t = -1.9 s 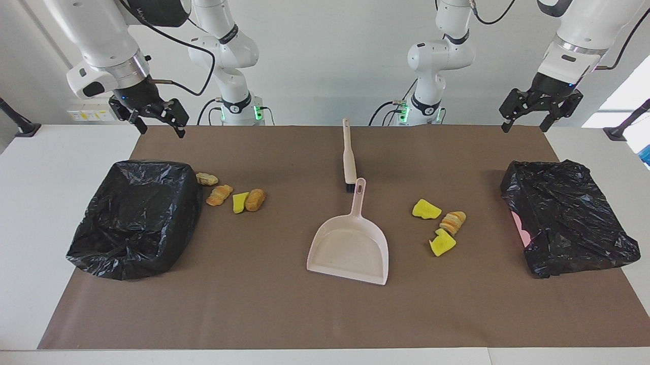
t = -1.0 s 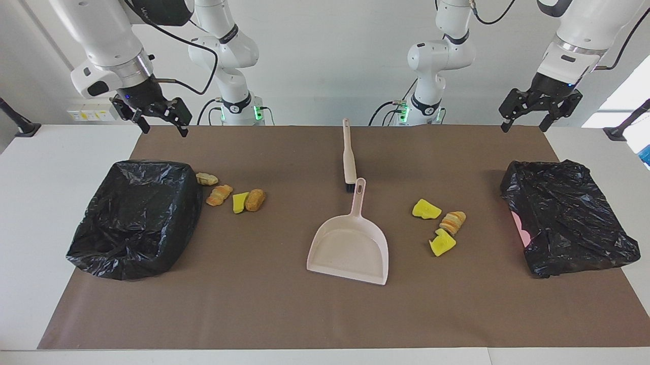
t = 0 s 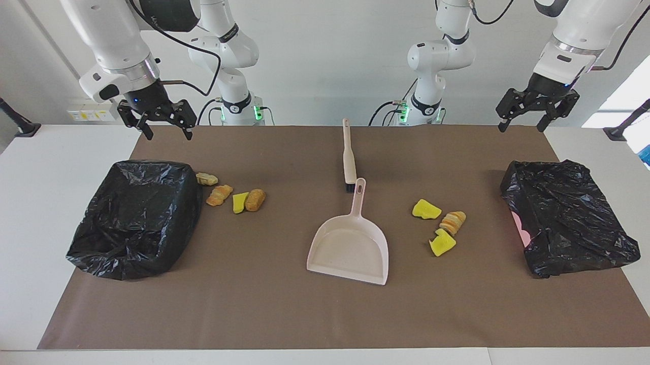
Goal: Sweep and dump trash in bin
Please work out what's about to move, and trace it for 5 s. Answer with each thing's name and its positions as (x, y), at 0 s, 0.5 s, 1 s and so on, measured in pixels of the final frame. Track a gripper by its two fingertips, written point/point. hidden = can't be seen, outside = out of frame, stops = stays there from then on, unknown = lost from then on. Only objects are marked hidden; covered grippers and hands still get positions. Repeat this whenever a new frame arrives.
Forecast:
beige dustpan: (349, 244) (349, 244) (349, 244) (349, 244) (349, 244) (349, 244) (349, 244) (348, 244) (348, 245) (349, 245) (322, 236)
beige hand brush with black bristles: (349, 158) (349, 158) (349, 158) (349, 158) (349, 158) hidden hidden hidden hidden hidden (413, 148)
robot's left gripper: (483, 126)/(520, 127) (464, 126)/(498, 126) (383, 126)/(413, 127) (354, 132)/(380, 133) (340, 133)/(364, 135) (337, 133)/(361, 135) (344, 137)/(353, 137) (347, 137)/(353, 138) (354, 130)/(360, 131) (371, 118)/(378, 119) (408, 115)/(415, 116)
robot's right gripper: (165, 146)/(201, 145) (197, 168)/(233, 163) (251, 190)/(284, 182) (293, 198)/(323, 193) (323, 197)/(352, 198) (340, 198)/(368, 202) (349, 203)/(363, 204) (350, 205)/(359, 206) (349, 207)/(362, 208) (350, 205)/(359, 206) (316, 192)/(326, 193)

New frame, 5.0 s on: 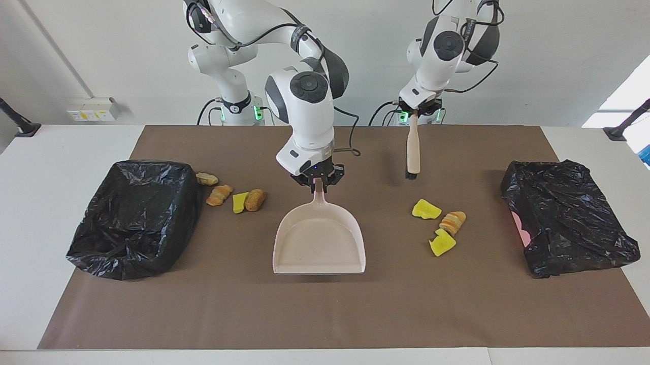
beige dustpan: (319, 235) (329, 228) (321, 213) (317, 200) (309, 198) (309, 194) (315, 193) stops
beige hand brush with black bristles: (413, 148) (463, 174) (492, 208) (470, 211) (460, 212) (430, 207) (386, 196) (435, 212) (452, 244) (411, 228) (379, 204)
yellow sponge piece: (427, 209) (427, 209) (427, 209) (427, 209) (427, 209) (407, 205) (367, 191) stops
notched yellow sponge piece: (442, 242) (442, 242) (442, 242) (442, 242) (441, 245) (433, 251) (431, 251) (431, 251) (426, 250) (392, 239) (362, 224)
striped bread roll: (453, 222) (453, 222) (453, 222) (452, 222) (443, 224) (420, 226) (367, 213) (367, 213) (367, 213) (366, 212) (355, 205)
robot's left gripper: (411, 116)/(419, 117) (459, 148)/(466, 148) (479, 178)/(486, 178) (450, 183)/(458, 181) (432, 182)/(439, 181) (393, 173)/(400, 172) (381, 164)/(388, 165) (451, 195)/(459, 196) (453, 219)/(461, 220) (412, 196)/(420, 198) (376, 169)/(383, 172)
robot's right gripper: (314, 191)/(325, 191) (302, 191)/(311, 186) (284, 189)/(290, 182) (281, 180)/(286, 172) (276, 180)/(279, 172) (279, 183)/(280, 175) stops

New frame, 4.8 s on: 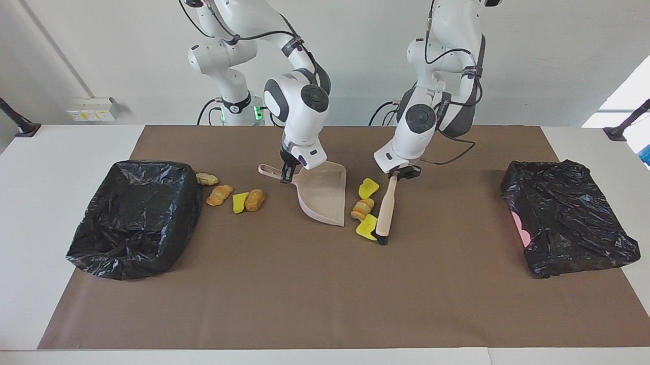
beige dustpan: (317, 191) (317, 191) (317, 190) (317, 190) (318, 190) (320, 192) (321, 194) (308, 196) (277, 192) (230, 180) (168, 167)
beige hand brush with black bristles: (387, 208) (366, 196) (384, 173) (381, 153) (360, 159) (352, 167) (360, 170) (363, 157) (352, 150) (341, 152) (340, 151)
yellow sponge piece: (368, 188) (362, 183) (358, 180) (357, 179) (346, 180) (337, 184) (335, 188) (324, 190) (296, 184) (251, 171) (188, 159)
notched yellow sponge piece: (368, 227) (352, 219) (342, 211) (339, 209) (341, 209) (342, 212) (341, 215) (327, 219) (298, 215) (253, 202) (189, 187)
striped bread roll: (362, 209) (343, 199) (329, 190) (326, 189) (326, 188) (321, 189) (317, 191) (304, 194) (275, 189) (230, 179) (168, 169)
robot's left gripper: (390, 177)/(397, 179) (360, 156)/(366, 159) (388, 135)/(395, 135) (375, 121)/(381, 120) (352, 132)/(359, 132) (349, 144)/(356, 145) (379, 136)/(386, 136) (366, 120)/(373, 120) (338, 127)/(344, 127) (334, 129)/(340, 129) (333, 138)/(355, 136)
robot's right gripper: (284, 182)/(285, 175) (283, 182)/(285, 174) (283, 181)/(285, 174) (283, 181)/(285, 173) (284, 181)/(285, 174) (286, 184)/(288, 177) (286, 187)/(289, 180) (274, 192)/(276, 184) (244, 189)/(246, 180) (190, 182)/(192, 173) (113, 174)/(114, 165)

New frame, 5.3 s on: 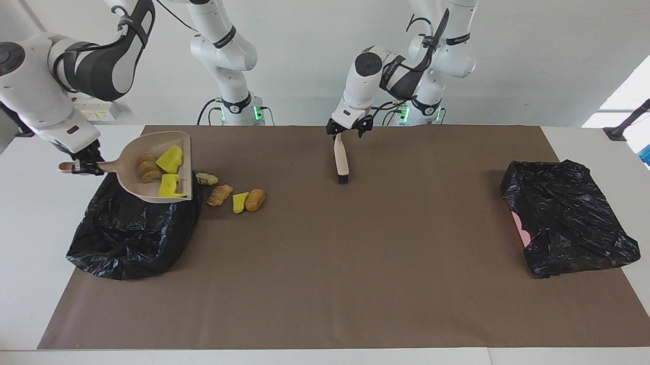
beige dustpan: (148, 167) (88, 183) (94, 189) (101, 179) (109, 170) (107, 171) (127, 173) (161, 182) (186, 195) (236, 208) (291, 220)
yellow sponge piece: (170, 159) (120, 178) (142, 191) (158, 195) (159, 190) (158, 191) hidden hidden (158, 191) stops
notched yellow sponge piece: (170, 187) (113, 205) (131, 214) (148, 215) (138, 226) stops
striped bread roll: (148, 168) (94, 182) (120, 190) (151, 183) (169, 174) (173, 174) hidden hidden (173, 174) stops
robot's left gripper: (356, 148)/(380, 145) (407, 161)/(433, 157) (452, 157)/(481, 155) (473, 138)/(507, 135) (481, 131)/(517, 127) (492, 125)/(527, 122) (488, 124)/(523, 123) (495, 123)/(529, 121) (470, 121)/(505, 122) (478, 124)/(513, 125) (498, 127)/(533, 127)
robot's right gripper: (70, 173)/(72, 164) (27, 174)/(31, 165) (40, 182)/(42, 172) (50, 170)/(51, 161) (65, 159)/(65, 151) (58, 158)/(60, 150) (90, 159)/(95, 151) (123, 156)/(132, 150) (167, 158)/(178, 154) (235, 166)/(245, 164) (296, 181)/(306, 181)

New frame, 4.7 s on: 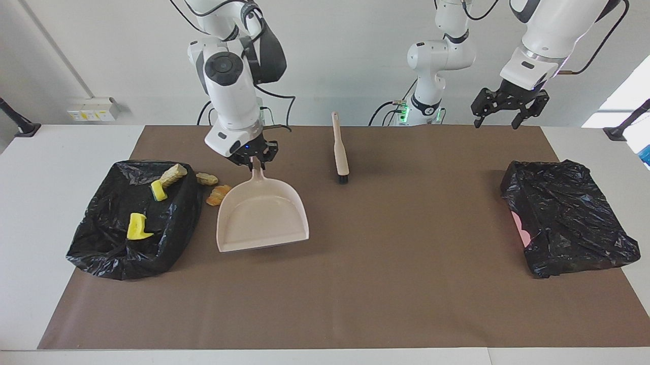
beige dustpan: (261, 213) (305, 225) (335, 246) (342, 249) stops
beige hand brush with black bristles: (340, 151) (340, 151) hidden hidden (340, 151) (340, 151) (340, 151) (340, 151) (338, 151) (335, 151) (306, 151)
robot's left gripper: (484, 125)/(519, 126) (498, 127)/(533, 127) (498, 127)/(533, 127) (497, 127)/(533, 127) (492, 132)/(527, 133) (442, 164)/(477, 168) (377, 197)/(408, 201) (340, 199)/(369, 205) (340, 202)/(368, 207) (335, 202)/(363, 208) (334, 202)/(361, 207)
robot's right gripper: (259, 171)/(269, 170) (312, 189)/(321, 189) (337, 210)/(346, 210) (335, 199)/(360, 199) (337, 159)/(364, 158) (331, 132)/(356, 130) (324, 121)/(348, 121) (326, 127)/(348, 126) (330, 134)/(342, 133) (328, 131)/(334, 131) (300, 122)/(306, 123)

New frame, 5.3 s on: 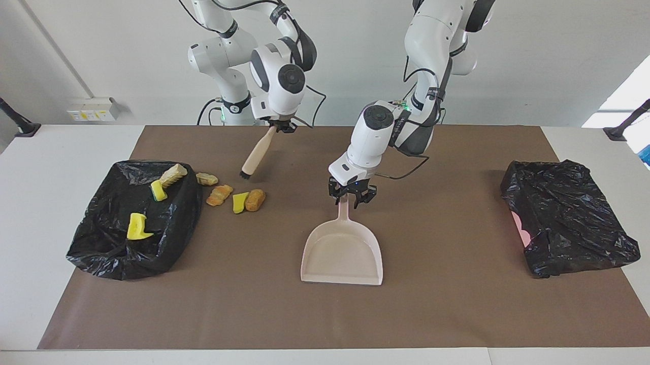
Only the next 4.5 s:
beige dustpan: (342, 246) (336, 246) (344, 232) (347, 217) (350, 201) (352, 193) stops
beige hand brush with black bristles: (260, 150) (229, 148) (216, 145) (211, 150) (223, 162) (226, 174) (221, 186) (216, 197) (253, 197) (293, 193)
small pale bread piece: (206, 178) (206, 178) (206, 178) (209, 180) (225, 188) (233, 193) (235, 196) (237, 198) (267, 195) (304, 189)
orange croissant: (219, 195) (219, 195) (219, 195) (221, 196) (229, 206) (234, 212) (236, 216) (237, 220) (268, 221) (302, 218)
small yellow sponge wedge: (240, 202) (240, 202) (240, 202) (241, 203) (248, 211) (253, 215) (257, 217) (261, 219) (286, 218) (320, 215)
brown oval bun: (255, 200) (255, 200) (255, 200) (255, 200) (256, 200) (257, 200) (257, 200) (257, 200) (283, 196) (319, 188)
robot's left gripper: (337, 203)/(355, 207) (346, 203)/(355, 206) (374, 191)/(382, 197) (387, 186)/(391, 194) (391, 180)/(393, 188) stops
robot's right gripper: (273, 126)/(279, 130) (248, 123)/(253, 127) (231, 118)/(237, 122) (226, 129)/(232, 132) (236, 140)/(242, 143) (241, 152)/(247, 155) (224, 162)/(231, 164) (226, 174)/(233, 175) (251, 171)/(258, 171) (290, 169)/(297, 169)

